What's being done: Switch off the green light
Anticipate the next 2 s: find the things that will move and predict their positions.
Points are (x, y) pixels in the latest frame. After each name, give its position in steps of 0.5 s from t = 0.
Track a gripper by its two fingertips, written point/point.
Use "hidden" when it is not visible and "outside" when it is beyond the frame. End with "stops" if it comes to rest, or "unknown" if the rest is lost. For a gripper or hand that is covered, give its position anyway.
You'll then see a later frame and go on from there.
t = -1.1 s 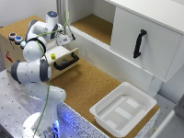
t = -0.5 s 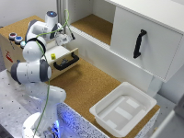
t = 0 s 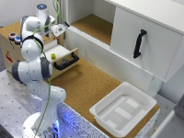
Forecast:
gripper: (51, 34)/(43, 39) (39, 32)/(31, 36) (29, 32)/(19, 36) (26, 33)/(17, 36) (24, 36)/(22, 36)

